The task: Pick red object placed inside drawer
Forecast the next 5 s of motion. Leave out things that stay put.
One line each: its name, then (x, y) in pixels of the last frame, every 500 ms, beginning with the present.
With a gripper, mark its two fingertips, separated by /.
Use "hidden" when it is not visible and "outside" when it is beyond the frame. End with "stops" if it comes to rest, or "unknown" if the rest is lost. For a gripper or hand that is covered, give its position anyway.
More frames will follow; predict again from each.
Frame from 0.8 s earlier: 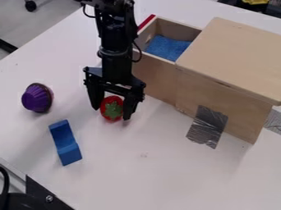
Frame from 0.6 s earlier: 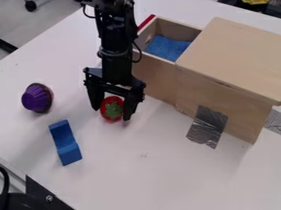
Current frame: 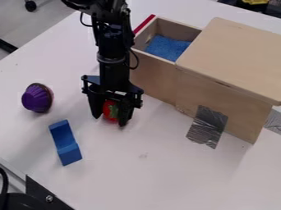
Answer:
red toy strawberry: (114, 110) (116, 104) (125, 76) (146, 45) (166, 30) (170, 42) (169, 49) stops
black robot gripper: (97, 117)/(122, 125) (99, 111)/(124, 120) (108, 83)/(134, 92) (130, 53)/(155, 60) (150, 37)/(175, 44) (154, 46)/(180, 54) (149, 49)/(180, 56) (145, 44)/(173, 53) (136, 34)/(164, 42) (122, 19)/(152, 28) (115, 8)/(146, 18)

